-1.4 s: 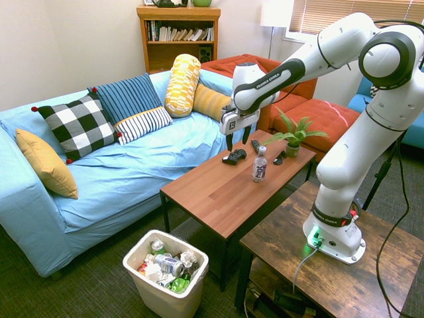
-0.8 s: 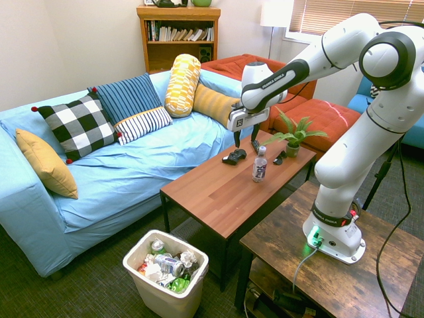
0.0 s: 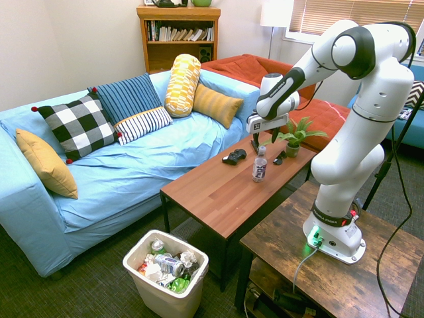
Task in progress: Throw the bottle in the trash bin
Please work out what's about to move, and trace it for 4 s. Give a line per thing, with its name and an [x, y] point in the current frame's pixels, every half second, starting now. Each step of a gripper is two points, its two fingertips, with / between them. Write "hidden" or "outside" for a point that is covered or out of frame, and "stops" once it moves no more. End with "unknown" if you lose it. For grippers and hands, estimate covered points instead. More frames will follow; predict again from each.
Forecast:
clear plastic bottle: [260, 165] [260, 165] [260, 165] [260, 165] [259, 159] [229, 149] [180, 189] [158, 235] [148, 248]
robot gripper: [257, 147]/[273, 142] [255, 156]/[270, 151] [256, 158]/[270, 154] [258, 158]/[268, 155] [257, 151]/[265, 149] [229, 141]/[236, 138] [178, 183]/[186, 178] [153, 229]/[162, 223] [143, 244]/[152, 237]

